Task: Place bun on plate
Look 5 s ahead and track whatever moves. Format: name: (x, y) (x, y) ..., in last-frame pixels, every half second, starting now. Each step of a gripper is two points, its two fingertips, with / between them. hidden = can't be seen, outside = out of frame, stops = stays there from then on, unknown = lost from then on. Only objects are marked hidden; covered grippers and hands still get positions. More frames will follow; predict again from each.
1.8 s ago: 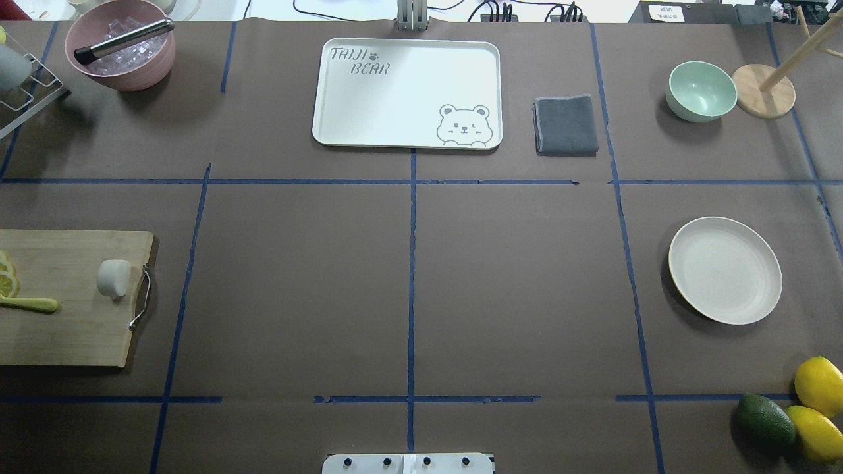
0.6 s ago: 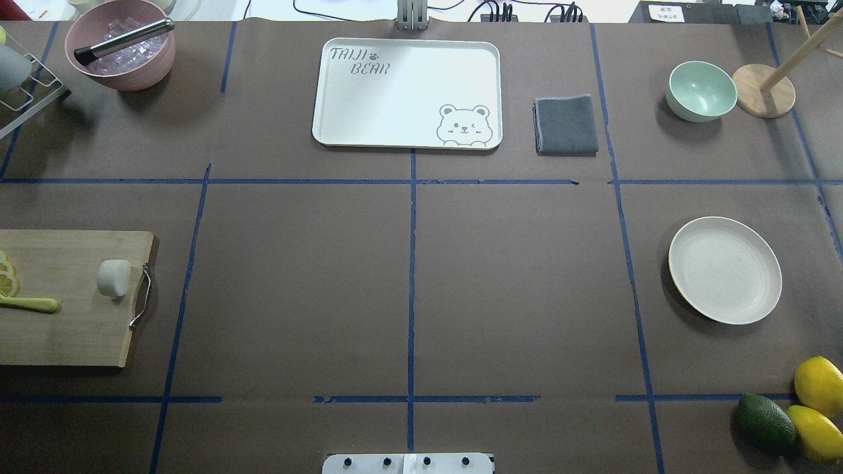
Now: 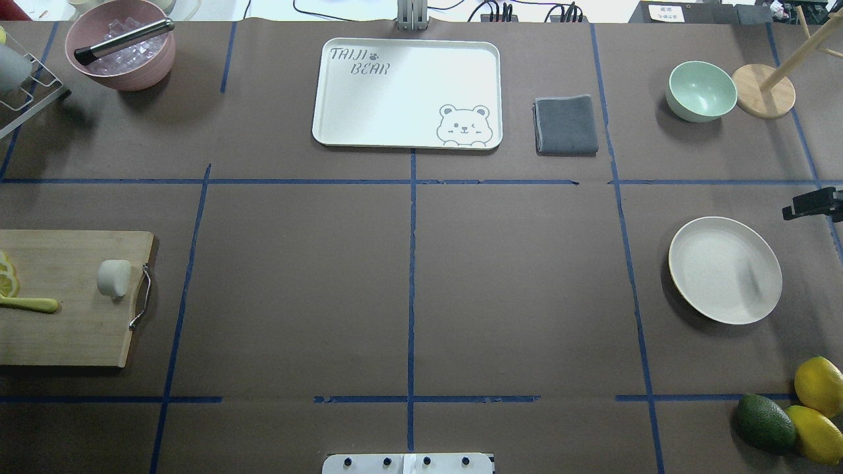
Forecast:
white round plate: (724, 270) (724, 270) (724, 270) (726, 270) (729, 265) (734, 232) (703, 193) (623, 162) (535, 189) (476, 226) (425, 258)
robot's left gripper: outside outside outside outside outside outside outside/(12, 180) (22, 194)/(72, 190) (64, 212)/(114, 208) (70, 226)/(121, 223) (70, 227)/(121, 224)
robot's right gripper: (786, 214)/(831, 216) (761, 258)/(804, 257) (760, 267)/(801, 267) (766, 270)/(783, 269) (772, 267)/(774, 266) (797, 236)/(799, 236) (767, 188)/(769, 188) (678, 175)/(680, 176) (585, 204)/(587, 205) (514, 240)/(516, 240) (480, 262)/(482, 262)

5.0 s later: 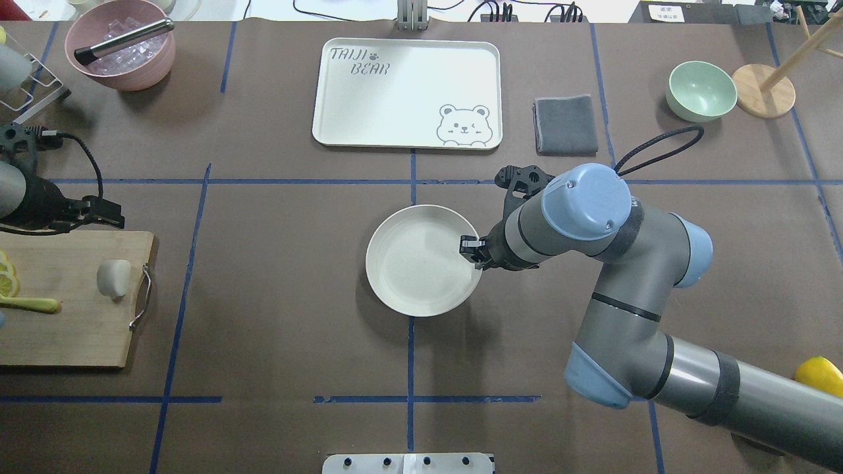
white bun: (115, 278) (115, 278) (115, 278) (115, 278) (115, 278) (115, 278) (116, 277) (115, 272) (159, 263) (218, 251) (265, 242)
robot's left gripper: (70, 227)/(121, 224) (69, 227)/(120, 224) (73, 230)/(124, 227) (81, 258)/(132, 256) (81, 282)/(132, 280) (89, 287)/(136, 285) (103, 285)/(132, 284) (108, 281)/(125, 281) (119, 275)/(131, 274) (186, 243)/(199, 243) (282, 255)/(296, 253)
robot's right gripper: (479, 263)/(482, 263) (473, 272)/(477, 272) (460, 264)/(489, 270) (474, 232)/(523, 244) (502, 208)/(553, 219) (515, 202)/(567, 211) (517, 201)/(569, 210) (517, 200)/(570, 209) (558, 190)/(611, 197) (684, 165)/(738, 165) (822, 168)/outside

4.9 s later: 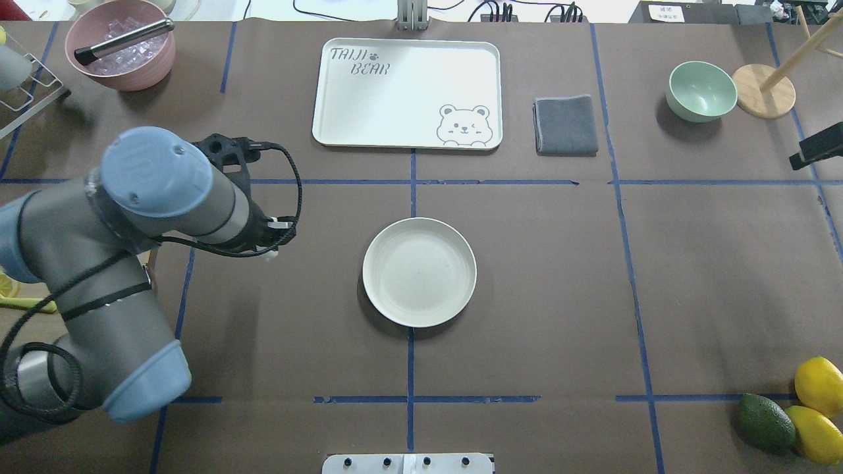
white bun: (265, 242) hidden hidden hidden hidden hidden (408, 270) stops
robot's left gripper: (260, 246)/(274, 245) (356, 279)/(369, 277) (391, 279)/(404, 277) (405, 275)/(420, 273) (394, 276)/(428, 271) (354, 231)/(404, 229) (225, 182)/(279, 188) (59, 122)/(117, 139) outside outside outside
robot's right gripper: (794, 165)/outside outside outside outside outside outside outside outside stops

